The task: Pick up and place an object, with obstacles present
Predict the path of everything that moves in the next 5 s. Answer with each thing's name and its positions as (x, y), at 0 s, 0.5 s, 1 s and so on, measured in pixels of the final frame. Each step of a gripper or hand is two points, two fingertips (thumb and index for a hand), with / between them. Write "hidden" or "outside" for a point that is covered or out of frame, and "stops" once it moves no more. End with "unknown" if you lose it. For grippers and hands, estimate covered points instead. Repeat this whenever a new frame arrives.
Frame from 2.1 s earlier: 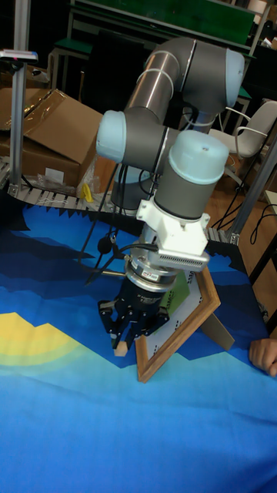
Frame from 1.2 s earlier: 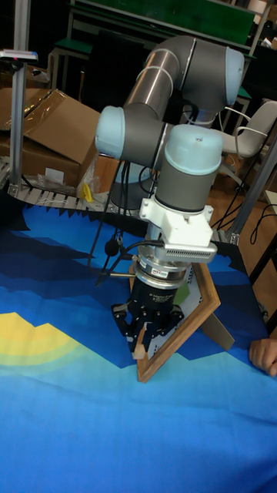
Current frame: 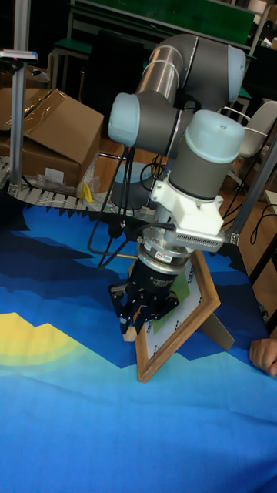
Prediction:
small wooden cube: (130, 334) (141, 326) (152, 318) (162, 310) (170, 315) (176, 317) (169, 309) (157, 303) (155, 289) (169, 265) (182, 250)
black two-finger gripper: (124, 332)/(136, 334) (134, 324)/(147, 326) (145, 317)/(158, 318) (155, 309)/(168, 310) (163, 314)/(176, 315) (169, 317)/(182, 317) (162, 308)/(175, 309) (150, 301)/(163, 302) (149, 287)/(162, 289) (163, 263)/(176, 265) (176, 247)/(189, 250)

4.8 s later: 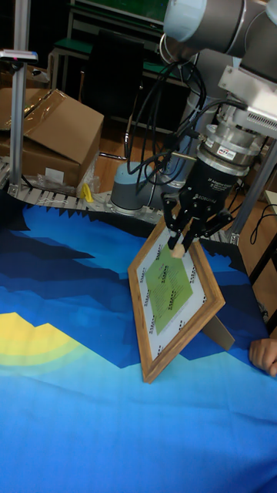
small wooden cube: (178, 251) (189, 249) (198, 247) (234, 254) (262, 260) (257, 289) (252, 319) (244, 338) (231, 340) (219, 343) (212, 344)
black two-finger gripper: (172, 248)/(184, 251) (183, 246)/(196, 248) (191, 244)/(205, 246) (227, 251)/(240, 253) (255, 256)/(269, 259) (250, 287)/(263, 289) (245, 317)/(258, 319) (241, 334)/(254, 336) (239, 332)/(251, 334) (236, 330)/(249, 332) (231, 317)/(243, 319)

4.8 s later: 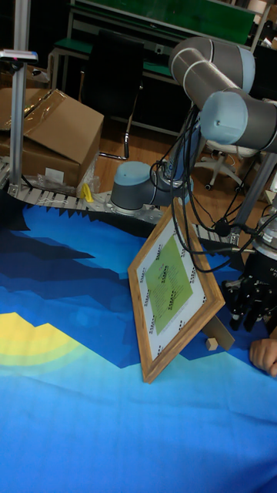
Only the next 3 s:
black two-finger gripper: (235, 329)/(248, 331) (225, 299)/(236, 301) (215, 269)/(224, 271) (206, 245)/(212, 246) (197, 241)/(202, 243) (187, 238)/(192, 239) (180, 235)/(184, 237)
human hand: (275, 369)/(272, 375) (275, 369)/(272, 375) (275, 369)/(272, 375) (275, 370)/(271, 376) (275, 375)/(272, 381) (275, 379)/(273, 386) (275, 383)/(273, 391)

